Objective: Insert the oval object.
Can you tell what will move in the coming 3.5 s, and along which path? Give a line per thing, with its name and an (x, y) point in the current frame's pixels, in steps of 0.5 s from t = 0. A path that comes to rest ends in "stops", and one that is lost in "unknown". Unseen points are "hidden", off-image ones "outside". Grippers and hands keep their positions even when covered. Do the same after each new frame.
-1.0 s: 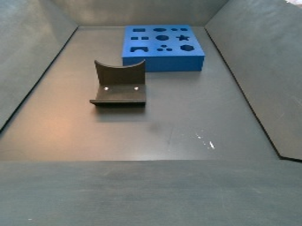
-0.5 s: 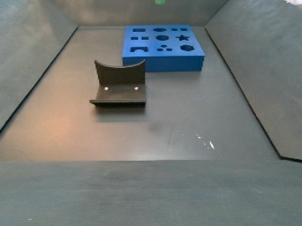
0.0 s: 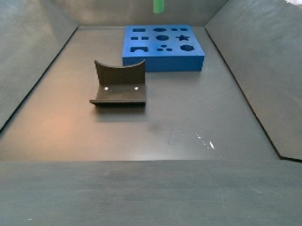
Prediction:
green oval peg: (159, 6) (159, 8) (160, 11) (161, 13) (161, 14) stops

